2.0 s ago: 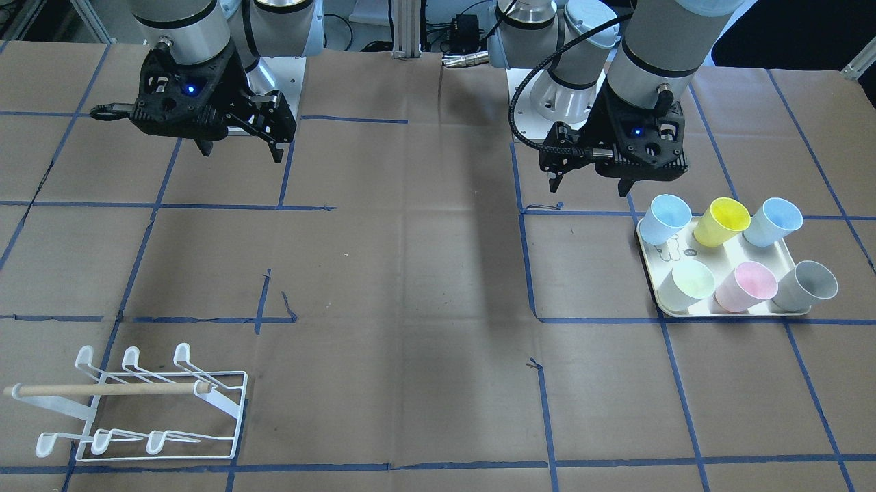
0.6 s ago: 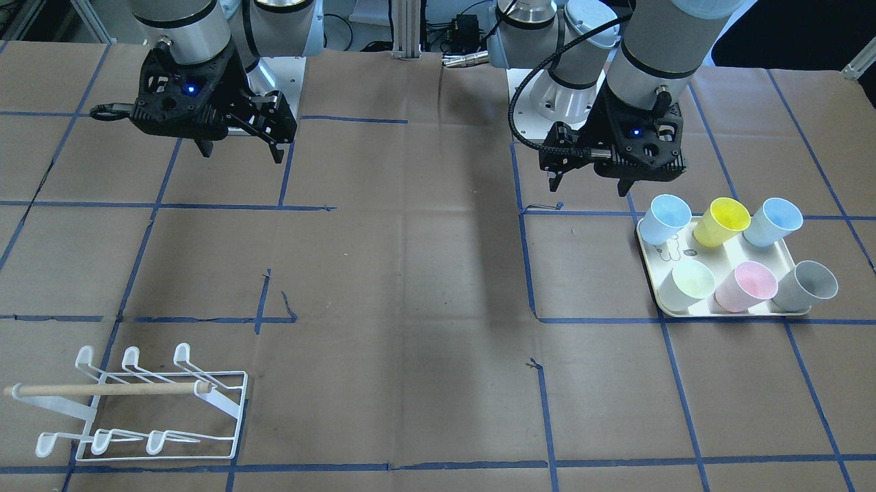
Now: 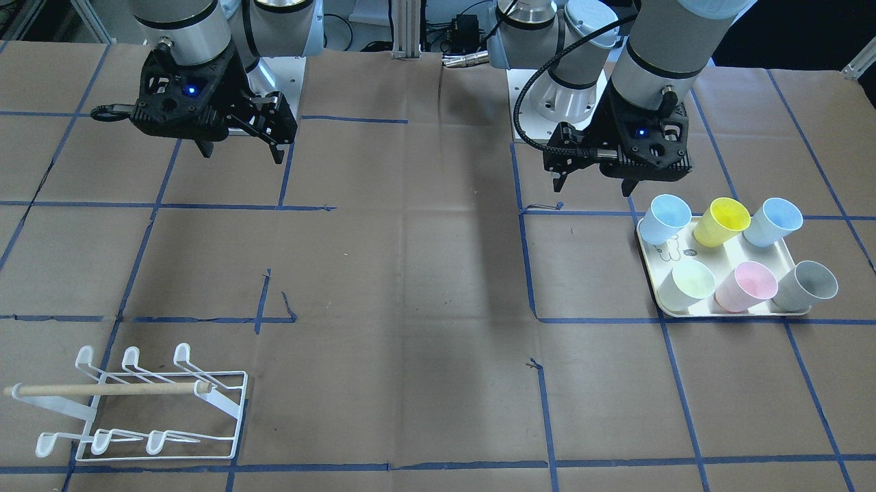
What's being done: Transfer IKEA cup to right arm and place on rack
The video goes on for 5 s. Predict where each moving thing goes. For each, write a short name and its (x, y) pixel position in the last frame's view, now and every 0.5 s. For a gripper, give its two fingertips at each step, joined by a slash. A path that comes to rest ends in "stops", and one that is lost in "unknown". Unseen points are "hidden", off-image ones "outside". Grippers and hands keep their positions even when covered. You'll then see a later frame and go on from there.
white cup: (686, 284) (686, 284) (686, 284) (686, 284) (686, 284) (686, 284) (686, 284) (691, 283) (716, 275) (741, 268) (760, 264)
robot's left gripper: (622, 192)/(560, 189) (664, 203)/(603, 203) (713, 216)/(654, 213) (744, 237)/(687, 233) (730, 260)/(678, 258) (704, 277)/(655, 275) (692, 279)/(647, 277) (688, 276)/(658, 276) (679, 275)/(678, 275) (697, 263)/(696, 263) (747, 246)/(746, 246)
robot's right gripper: (278, 159)/(214, 153) (278, 159)/(214, 153) (278, 159)/(214, 153) (279, 160)/(216, 154) (279, 160)/(216, 154) (279, 160)/(216, 154) (279, 160)/(216, 154) (293, 168)/(231, 164) (311, 208)/(261, 198) (327, 221)/(294, 210) (338, 220)/(319, 217)

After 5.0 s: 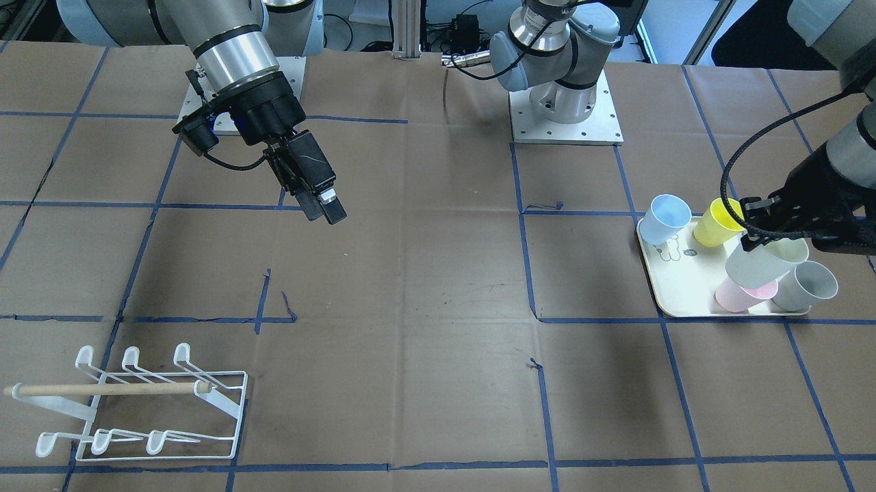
white cup: (764, 261) (707, 305) (643, 340) (567, 343) (499, 303) (442, 268) (433, 261) (424, 254) (416, 247) stops
robot's left gripper: (745, 246)/(743, 246) (715, 274)/(713, 274) (632, 315)/(631, 314) (551, 308)/(550, 306) (463, 264)/(462, 262) (435, 237)/(434, 235) (415, 222)/(414, 220) stops
robot's right gripper: (338, 220)/(318, 217) (334, 205)/(324, 215) (328, 190)/(327, 205) (332, 194)/(334, 206) (344, 202)/(343, 212) (360, 215)/(357, 221) (379, 231)/(374, 235) (381, 236)/(379, 239) (393, 251)/(390, 251) (403, 266)/(399, 264) (411, 267)/(406, 264)

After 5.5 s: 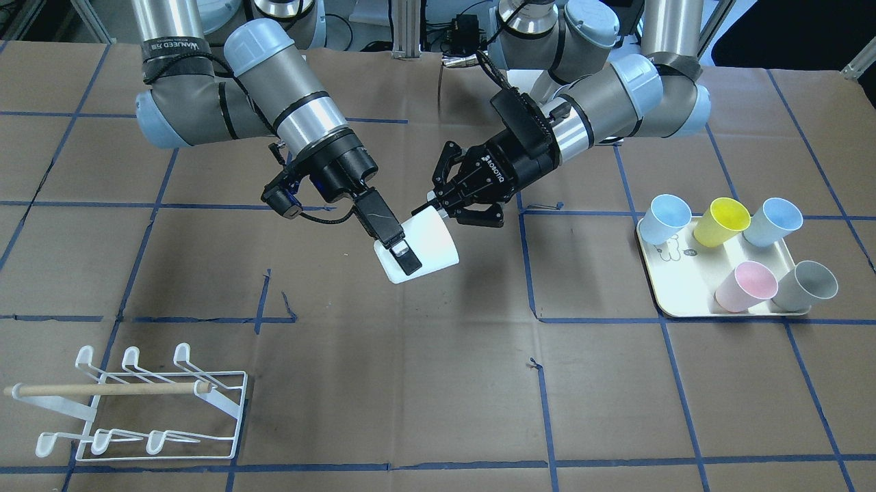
white cup: (416, 247) (410, 251) (404, 255) (387, 265) (310, 306) (221, 348) (175, 377) (159, 399) (144, 421) (142, 433) (156, 436)
robot's left gripper: (414, 221)/(413, 220) (419, 228)/(411, 214) (448, 246)/(414, 194) (523, 270)/(476, 217) (575, 305)/(518, 262) (621, 327)/(561, 309) (640, 270)/(577, 266) (652, 206)/(586, 206) (674, 200)/(609, 201) (730, 189)/(669, 186) (739, 175)/(685, 171)
robot's right gripper: (415, 268)/(411, 266) (414, 269)/(409, 267) (413, 270)/(408, 268) (384, 290)/(380, 287) (305, 328)/(294, 330) (222, 373)/(194, 374) (153, 405)/(103, 406) (121, 455)/(58, 457) (143, 456)/(84, 458) (160, 455)/(104, 457) (168, 451)/(95, 453)

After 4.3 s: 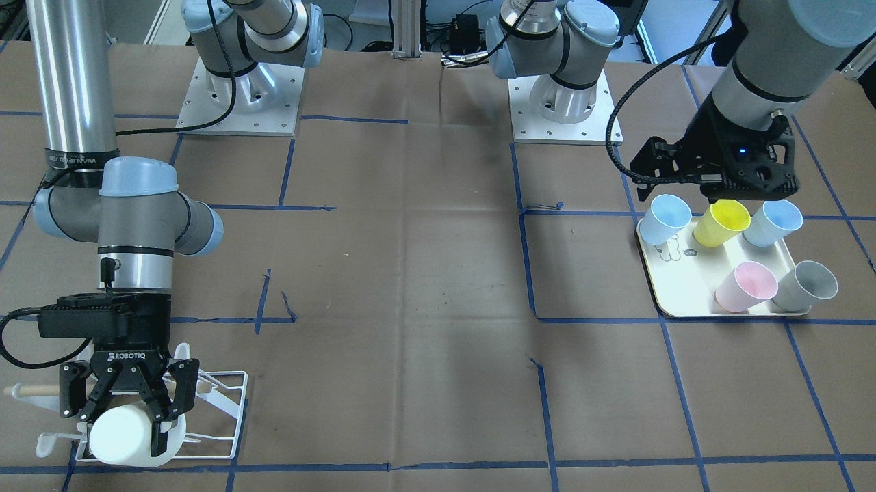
white cup: (136, 432) (149, 435) (163, 438) (174, 440) stops
light blue cup: (665, 219) (665, 219) (665, 219) (665, 219) (665, 219) (665, 219) (666, 220) (668, 223) (684, 224) (728, 221) (765, 222)
robot's left gripper: (705, 197)/(642, 196) (739, 181)/(682, 177) (731, 176)/(679, 173) (703, 194)/(655, 190) (683, 208)/(638, 205) (677, 218)/(635, 215) (674, 219)/(637, 218) (656, 219)/(650, 219) (666, 217)/(665, 217) (716, 204)/(714, 204) (751, 204)/(749, 204)
robot's right gripper: (154, 454)/(98, 456) (161, 456)/(104, 458) (169, 450)/(93, 452) (163, 442)/(84, 445) (186, 408)/(105, 415) (239, 362)/(175, 376) (268, 298)/(220, 316) (307, 277)/(274, 296) (319, 265)/(300, 285) (317, 233)/(314, 255) (325, 225)/(329, 245)

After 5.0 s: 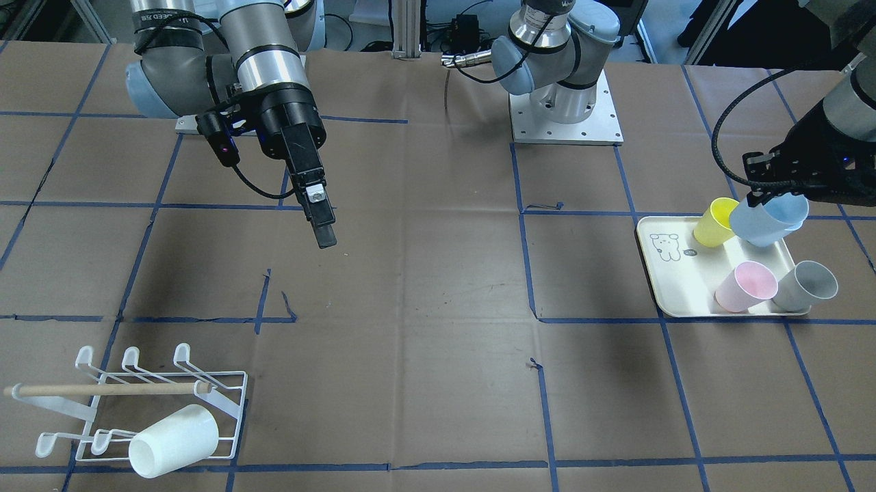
light blue cup: (768, 219) (728, 267) (658, 287) (566, 288) (491, 283) (460, 268) (451, 261) (443, 255) stops
robot's left gripper: (751, 202)/(749, 202) (722, 245)/(720, 244) (651, 273)/(650, 272) (556, 267)/(555, 265) (488, 248)/(487, 247) (463, 235)/(462, 234) (448, 225)/(448, 224) stops
robot's right gripper: (325, 225)/(328, 245) (323, 227)/(333, 244) (324, 230)/(333, 246) (323, 233)/(332, 248) (329, 232)/(338, 246) (352, 230)/(364, 238) (376, 229)/(385, 232) (392, 225)/(399, 228) (409, 237)/(415, 236) (419, 259)/(424, 255) (423, 271)/(427, 265)

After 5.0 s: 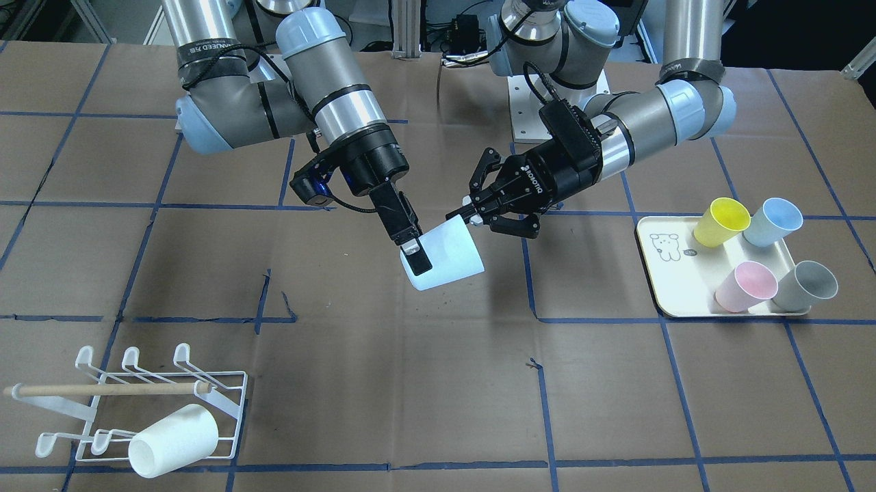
light blue cup: (442, 254) (442, 254) (442, 254) (442, 254) (442, 254) (442, 254) (442, 254) (397, 278) (315, 310) (218, 342) (128, 375)
robot's left gripper: (447, 224)/(447, 222) (448, 224)/(447, 223) (447, 223)/(447, 222) (448, 223)/(447, 222) (449, 223)/(448, 222) (456, 230)/(446, 212) (481, 246)/(450, 191) (532, 264)/(491, 208) (577, 306)/(525, 253) (617, 343)/(554, 311) (632, 314)/(563, 294)
robot's right gripper: (423, 270)/(427, 265) (423, 272)/(427, 266) (430, 269)/(432, 263) (432, 270)/(434, 263) (435, 273)/(436, 268) (435, 272)/(436, 267) (434, 272)/(436, 267) (399, 293)/(403, 288) (305, 332)/(300, 331) (210, 364)/(195, 362) (118, 388)/(82, 384)

